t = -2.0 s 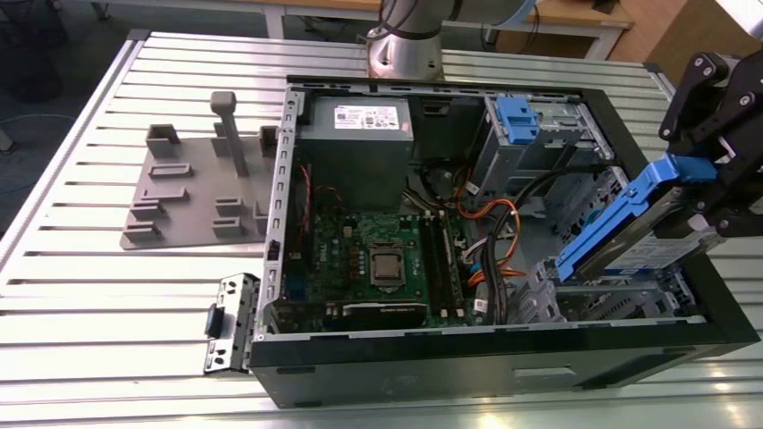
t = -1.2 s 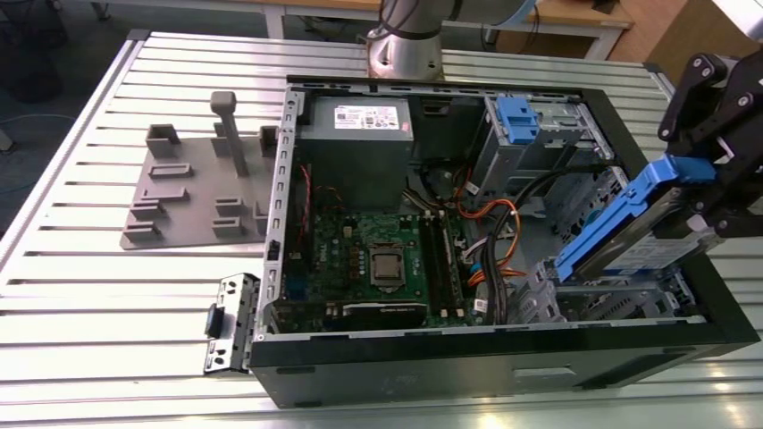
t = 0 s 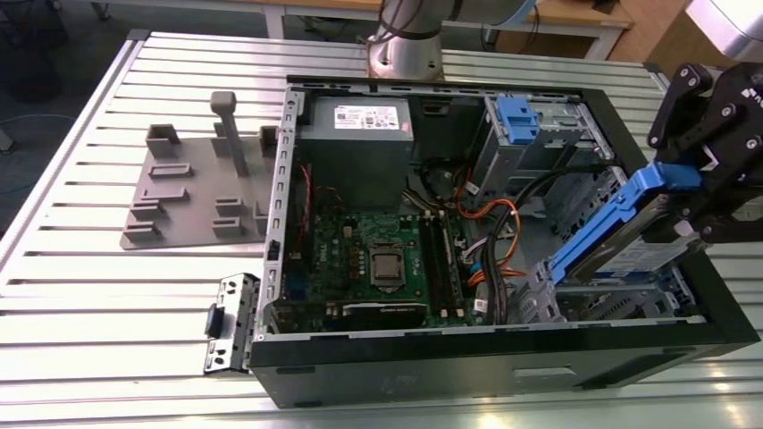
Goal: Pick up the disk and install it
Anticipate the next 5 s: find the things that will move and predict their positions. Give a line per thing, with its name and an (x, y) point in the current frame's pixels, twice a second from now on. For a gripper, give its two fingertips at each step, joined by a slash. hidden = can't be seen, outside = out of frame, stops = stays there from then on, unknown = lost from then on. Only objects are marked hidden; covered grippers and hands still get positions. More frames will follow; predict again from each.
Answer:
hard disk in blue caddy: (634, 229) (631, 230) (628, 233) (625, 237) (621, 241) (619, 243) (605, 261) (591, 277) (585, 284) stops
gripper: (641, 205)/(655, 235) (637, 207)/(651, 237) (631, 213)/(645, 242) (625, 219)/(638, 248) (619, 225)/(631, 254) (616, 229)/(628, 257) (616, 229)/(628, 257) (614, 225)/(630, 260) (615, 226)/(629, 260) (619, 238)/(623, 247) (621, 243)/(621, 243)

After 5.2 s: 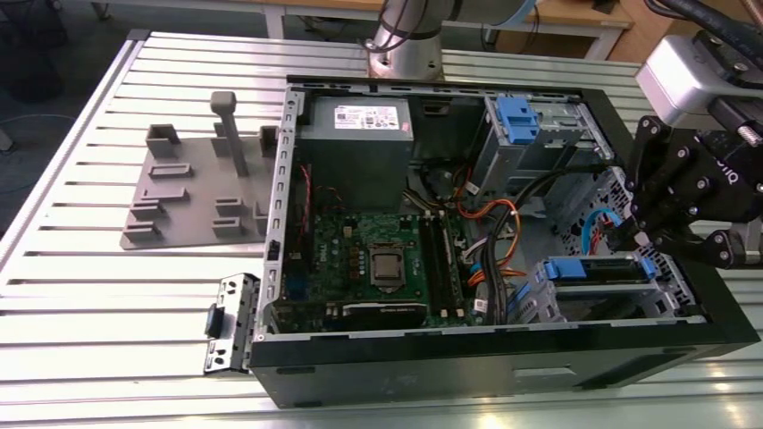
gripper: (621, 243)/(621, 243) (621, 243)/(621, 243) (623, 247)/(623, 247) (631, 251)/(631, 251) (640, 250)/(640, 250) (645, 250)/(646, 250) (646, 250)/(646, 250) (646, 250)/(646, 250) (645, 246)/(648, 253) (641, 237)/(653, 263) (642, 237)/(654, 262)

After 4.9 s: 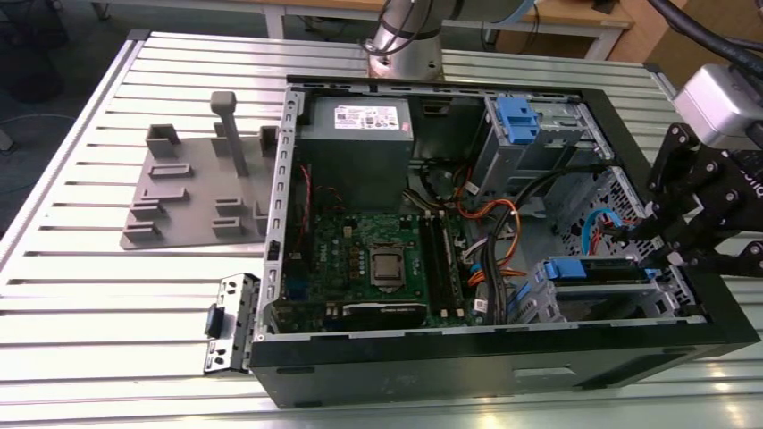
gripper: (641, 237)/(653, 263) (646, 235)/(658, 260) (651, 231)/(663, 256) (656, 230)/(668, 254) (659, 228)/(671, 252) (662, 224)/(674, 247) (663, 219)/(675, 242) (657, 211)/(669, 233) (651, 216)/(662, 238) stops

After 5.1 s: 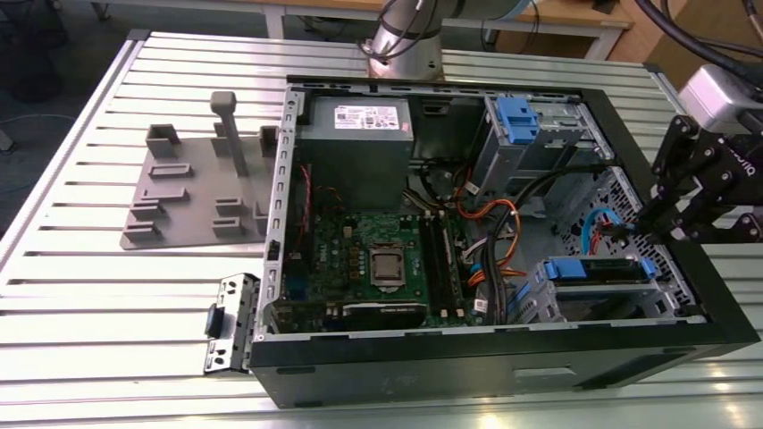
gripper: (649, 218)/(660, 239) (650, 215)/(661, 236) (646, 216)/(657, 237) (643, 217)/(654, 239) (643, 218)/(654, 238) (647, 226)/(650, 231) (648, 228)/(648, 228) (648, 228)/(648, 228) (647, 226)/(650, 231) (643, 218)/(654, 239) (641, 216)/(655, 243)

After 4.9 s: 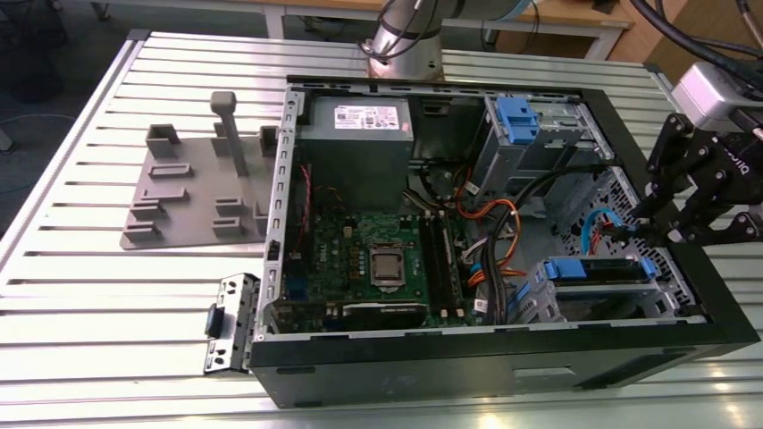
gripper: (642, 215)/(655, 242) (639, 219)/(652, 245) (639, 219)/(652, 245) (641, 225)/(649, 240) (643, 229)/(647, 236) (643, 229)/(646, 236) (643, 229)/(646, 236) (641, 229)/(645, 236) (634, 229)/(638, 236) (629, 230)/(632, 237) (629, 236)/(632, 243)

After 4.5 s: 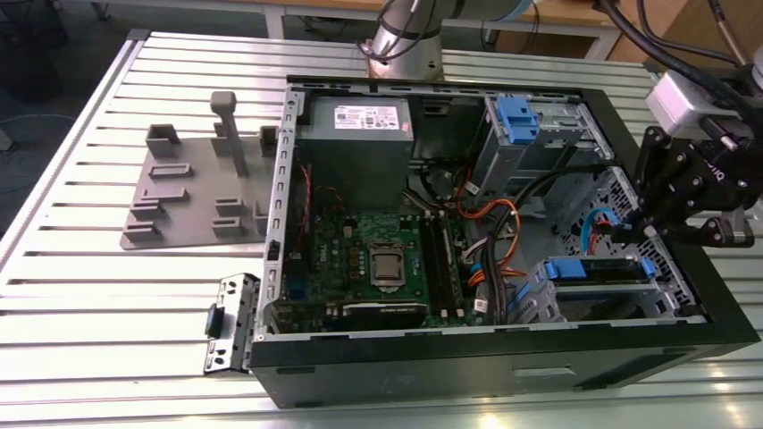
gripper: (629, 230)/(632, 237) (629, 236)/(632, 243) (630, 242)/(633, 249) (630, 242)/(633, 250) (631, 244)/(634, 252) (630, 246)/(634, 254) (630, 247)/(633, 255) (632, 254)/(635, 262) (629, 255)/(633, 262) stops

